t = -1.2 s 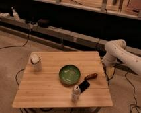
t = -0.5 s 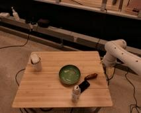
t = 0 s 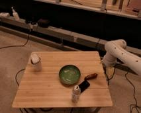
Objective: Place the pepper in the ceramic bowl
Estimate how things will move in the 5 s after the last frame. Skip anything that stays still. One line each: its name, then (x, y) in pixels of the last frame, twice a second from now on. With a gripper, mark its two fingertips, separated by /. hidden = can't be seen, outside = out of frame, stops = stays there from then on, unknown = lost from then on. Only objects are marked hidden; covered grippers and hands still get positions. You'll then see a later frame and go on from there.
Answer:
dark red pepper: (91, 77) (91, 77) (91, 77) (91, 77) (91, 77) (91, 77) (91, 77) (91, 77) (92, 74) (89, 66) (78, 65)
robot's right gripper: (110, 78)/(101, 66) (110, 78)/(101, 66) (110, 78)/(101, 66) (103, 79)/(94, 67) (103, 80)/(93, 68) (100, 82)/(91, 70) (98, 84)/(90, 73) (97, 81)/(92, 74) (96, 74)/(94, 72) (94, 67)/(92, 65) (83, 67)/(79, 61)

